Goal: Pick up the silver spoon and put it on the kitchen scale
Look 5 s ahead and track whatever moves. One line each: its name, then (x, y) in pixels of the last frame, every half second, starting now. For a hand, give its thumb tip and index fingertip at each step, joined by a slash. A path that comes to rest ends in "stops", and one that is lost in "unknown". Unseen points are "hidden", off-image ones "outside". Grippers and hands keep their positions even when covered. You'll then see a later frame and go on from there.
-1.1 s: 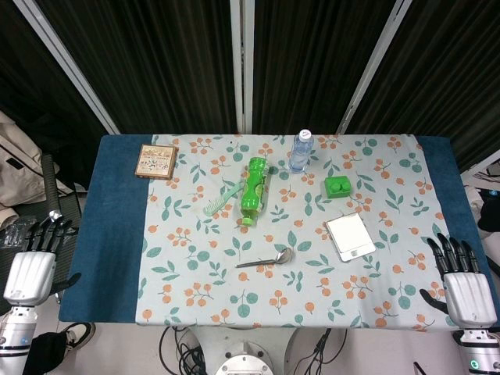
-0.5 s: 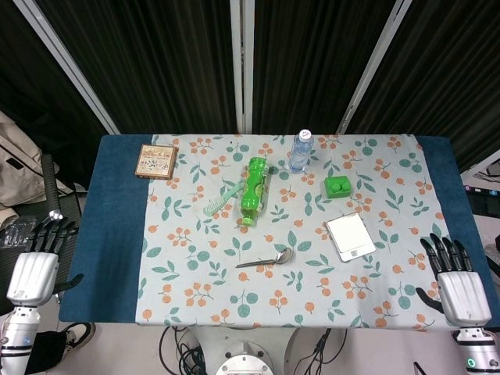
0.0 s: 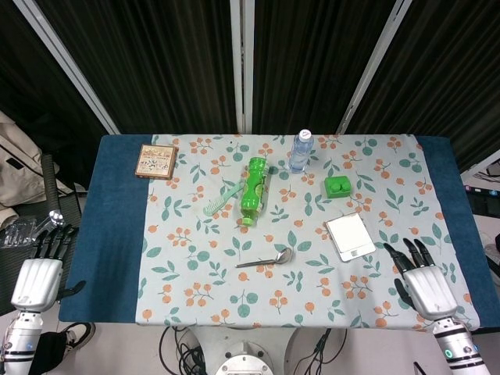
silver spoon: (266, 259) (266, 259) (266, 259) (266, 259) (266, 259) (266, 259) (266, 259) (265, 260) (266, 258) (280, 247) (331, 232)
left robot hand: (85, 281)/(77, 227) (84, 283)/(76, 229) (81, 283)/(74, 229) (80, 284)/(73, 230) (80, 284)/(73, 230) (78, 283)/(70, 229) (75, 282)/(64, 229) (72, 283)/(61, 230) (72, 283)/(60, 230) (72, 284)/(60, 230) (77, 284)/(67, 230)
right robot hand: (395, 279)/(384, 244) (369, 272)/(355, 241) (354, 270)/(338, 243) (351, 272)/(334, 245) (350, 273)/(333, 247) (341, 268)/(322, 241) (298, 250)/(281, 228) (270, 242)/(263, 224) (270, 243)/(265, 224) (289, 233)/(283, 213) (346, 220)/(342, 198)

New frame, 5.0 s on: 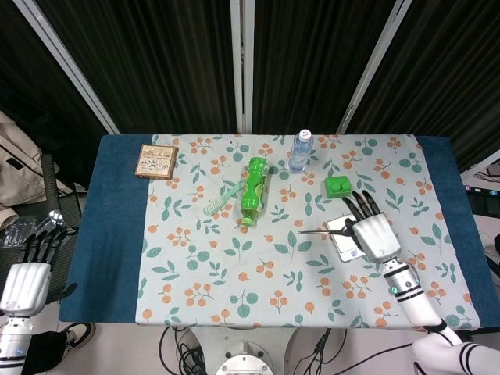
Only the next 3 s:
silver spoon: (331, 232) (353, 227) (346, 232) stops
right robot hand: (346, 220)/(342, 198) (366, 215)/(364, 195) (359, 220)/(355, 199) (360, 220)/(356, 199) (361, 216)/(359, 198) (403, 247)/(398, 207) (437, 271)/(441, 226)

